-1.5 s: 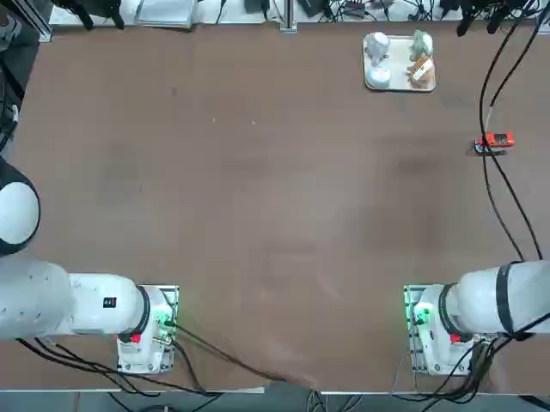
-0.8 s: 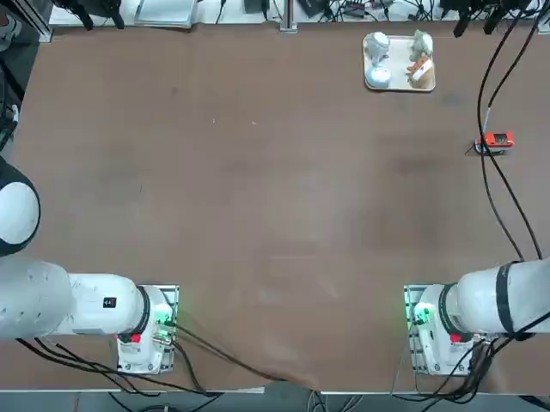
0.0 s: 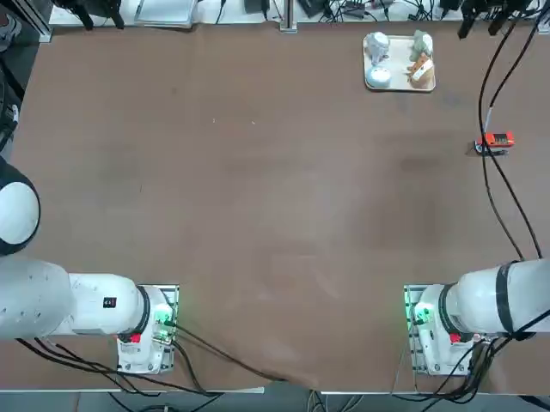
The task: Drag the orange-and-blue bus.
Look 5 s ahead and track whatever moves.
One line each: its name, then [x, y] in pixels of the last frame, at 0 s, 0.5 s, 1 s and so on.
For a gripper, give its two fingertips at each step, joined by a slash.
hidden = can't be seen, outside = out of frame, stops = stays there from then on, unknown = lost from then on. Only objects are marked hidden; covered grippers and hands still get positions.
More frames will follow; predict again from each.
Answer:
orange-and-blue toy bus: [494, 143] [494, 143] [494, 143] [494, 143] [494, 143] [494, 143] [494, 143] [494, 142] [493, 142] [484, 142] [475, 142]
right gripper: [462, 39]/[492, 35] [487, 58]/[515, 61] [512, 76]/[538, 87] [518, 94]/[542, 111] [507, 107]/[529, 127] [499, 117]/[521, 140] [491, 128]/[512, 152] [492, 131]/[506, 150] [492, 132]/[504, 149] [483, 133]/[492, 150] [474, 133]/[481, 151]

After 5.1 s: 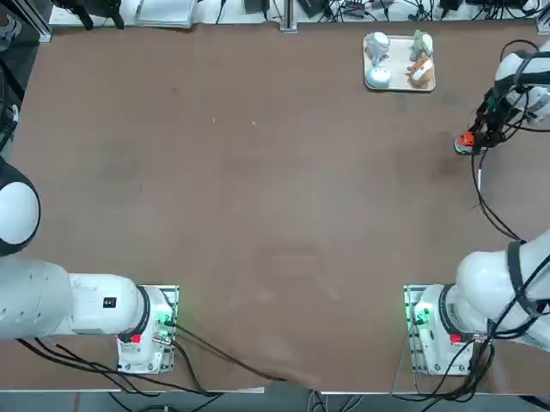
orange-and-blue toy bus: [473, 142] [451, 142] [431, 142] [417, 142] [401, 141] [383, 140] [367, 140] [353, 142] [343, 143] [335, 146] [327, 148]
right gripper: [472, 133]/[478, 151] [450, 132]/[455, 150] [430, 131]/[435, 150] [417, 132]/[420, 150] [402, 131]/[403, 150] [385, 130]/[385, 150] [369, 131]/[367, 151] [355, 132]/[353, 152] [344, 134]/[343, 154] [337, 136]/[336, 155] [330, 137]/[328, 157]

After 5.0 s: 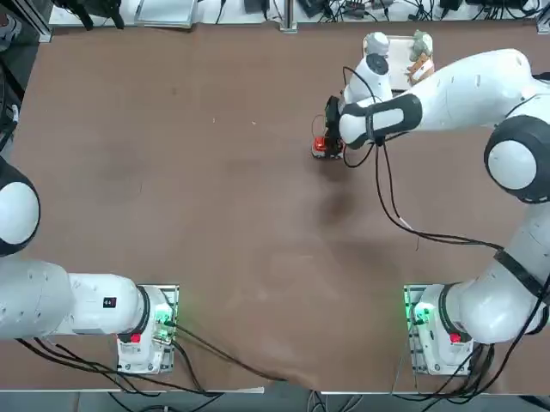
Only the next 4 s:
right gripper: [330, 137]/[328, 157] [330, 136]/[328, 161] [329, 136]/[327, 165] [333, 121]/[333, 147] [347, 90]/[354, 112] [378, 67]/[396, 84] [412, 56]/[438, 66] [441, 44]/[470, 48] [471, 32]/[502, 29]

